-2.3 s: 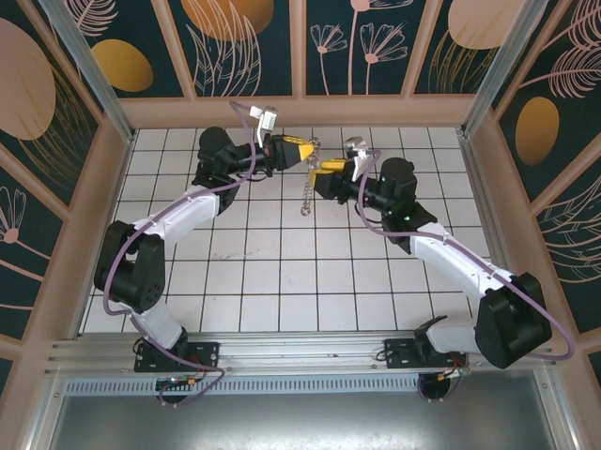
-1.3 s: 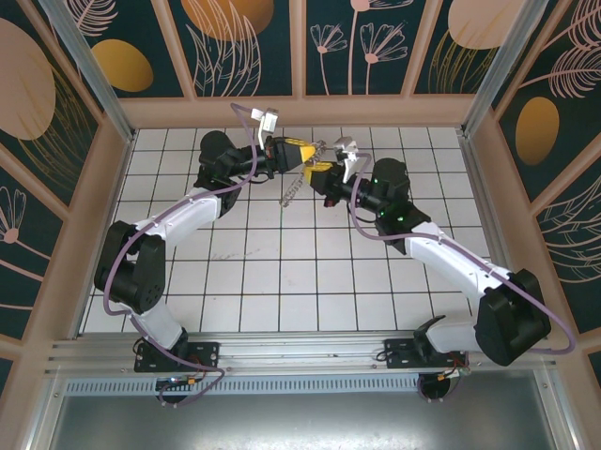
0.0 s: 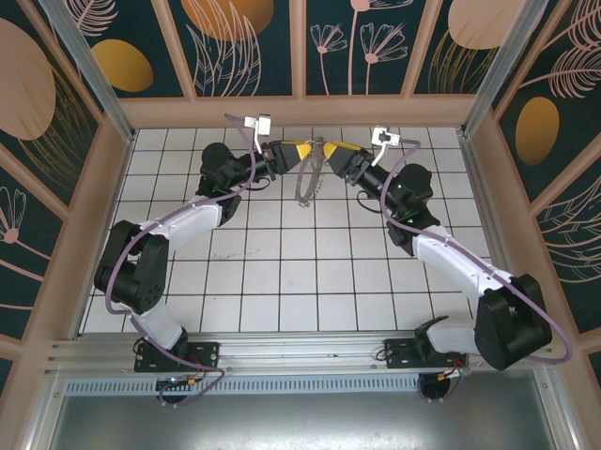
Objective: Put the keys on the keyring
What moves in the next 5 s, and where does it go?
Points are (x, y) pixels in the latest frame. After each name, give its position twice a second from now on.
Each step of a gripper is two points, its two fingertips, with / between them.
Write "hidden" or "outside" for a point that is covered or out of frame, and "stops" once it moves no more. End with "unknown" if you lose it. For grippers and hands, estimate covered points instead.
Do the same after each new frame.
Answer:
metal plate with keyrings: (310, 174) (309, 177) (308, 179) (306, 178) (307, 179) (309, 179) (314, 180) (319, 172) (315, 176) (316, 179) (323, 177)
robot's right gripper: (327, 144)/(334, 143) (320, 144)/(323, 144) (315, 144)/(317, 144) (313, 144)/(316, 144) (323, 142)/(325, 142) (315, 145)/(317, 145) (315, 144)/(315, 144) (326, 136)/(326, 136) (322, 138)/(322, 138) (319, 142)/(319, 142) (318, 143)/(318, 143)

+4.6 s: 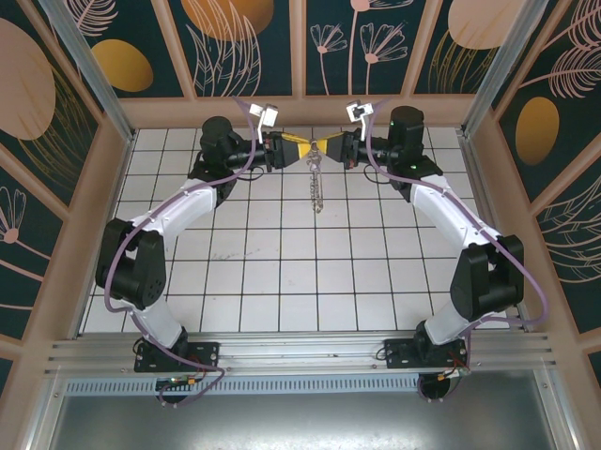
metal plate with keyrings: (316, 179) (323, 176) (322, 177) (317, 179) (313, 177) (313, 176) (313, 178) (312, 180) (310, 183) (300, 175) (321, 186)
robot's right gripper: (318, 143)/(318, 143) (318, 143)/(318, 143) (316, 144)/(316, 144) (316, 144)/(316, 144) (319, 147)/(323, 144) (327, 168)/(335, 162) (310, 169)/(318, 160) (313, 167)/(313, 166) (314, 171)/(314, 171) (307, 170)/(308, 170) (318, 172)/(318, 172)

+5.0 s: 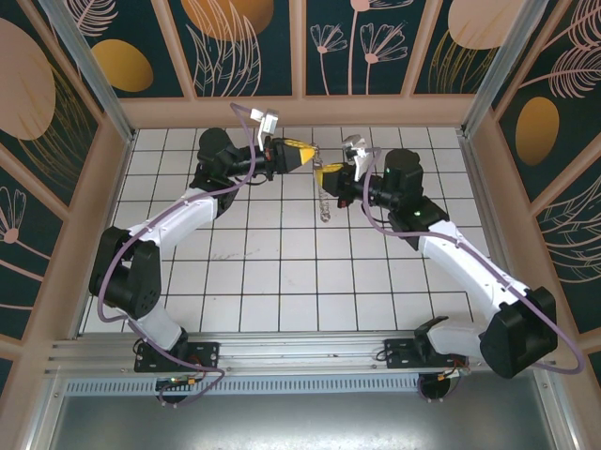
metal plate with keyrings: (321, 186) (309, 185) (314, 186) (318, 186) (316, 186) (313, 185) (312, 185) (314, 184) (314, 184) (319, 181) (316, 176)
key with purple tag: (318, 165) (321, 164) (323, 159) (324, 156) (325, 155) (326, 154) (326, 153) (326, 152) (325, 150) (328, 150) hidden
robot's right gripper: (318, 172)/(318, 172) (323, 165)/(323, 165) (323, 164)/(324, 164) (323, 155)/(323, 155) (321, 151)/(321, 151) (325, 154)/(326, 154) (324, 157)/(324, 157) (323, 158)/(323, 158) (321, 151)/(321, 151) (326, 151)/(326, 151) (331, 146)/(331, 146)

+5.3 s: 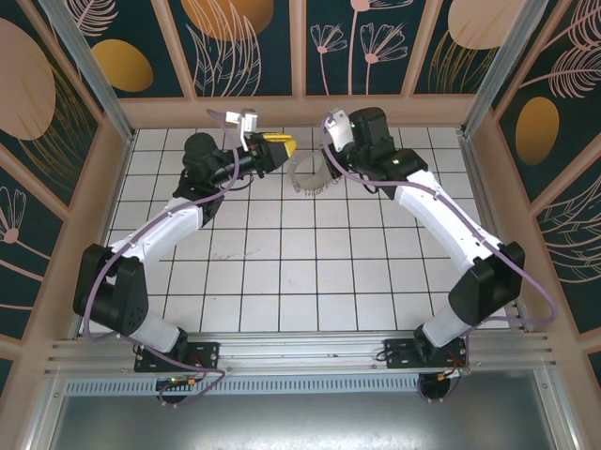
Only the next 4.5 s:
metal plate with keyrings: (314, 172) (313, 167) (300, 188) (295, 210) (291, 222) stops
robot's left gripper: (290, 139)/(294, 142) (277, 139)/(281, 142) (276, 140)/(281, 144) (277, 142)/(282, 145) (279, 144)/(283, 146) (266, 140)/(284, 149) (196, 163)/(232, 167) (162, 202)/(198, 197) (155, 212)/(189, 205) (159, 204)/(193, 200)
robot's right gripper: (327, 149)/(327, 149) (322, 150)/(322, 149) (310, 206)/(310, 206) (301, 238)/(301, 238) (281, 257)/(289, 251) (309, 216)/(327, 209) (360, 170)/(389, 170) (409, 181)/(440, 192) (410, 214)/(441, 222) (404, 202)/(436, 206)

